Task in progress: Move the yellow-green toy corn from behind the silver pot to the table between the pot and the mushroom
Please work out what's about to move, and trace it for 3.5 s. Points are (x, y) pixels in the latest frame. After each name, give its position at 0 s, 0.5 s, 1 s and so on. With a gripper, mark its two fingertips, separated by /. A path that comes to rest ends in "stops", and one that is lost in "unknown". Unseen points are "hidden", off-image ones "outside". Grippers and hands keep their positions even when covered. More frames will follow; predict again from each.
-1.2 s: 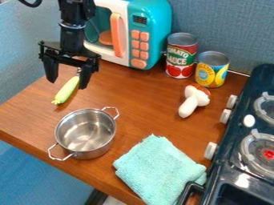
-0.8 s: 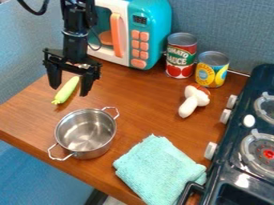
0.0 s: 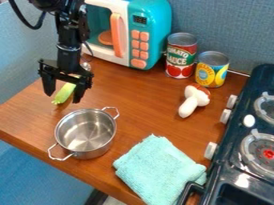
spoon with yellow-green toy corn handle: (71, 85) (71, 85) (70, 85) (68, 87) (99, 83) (132, 81) (144, 93) (155, 105)
black robot gripper: (49, 95)/(76, 103) (45, 99)/(71, 104) (52, 100)/(69, 104) (53, 103)/(67, 106) (84, 98)/(97, 102) (117, 96)/(130, 100) (127, 107)/(143, 112) (138, 118)/(155, 123)

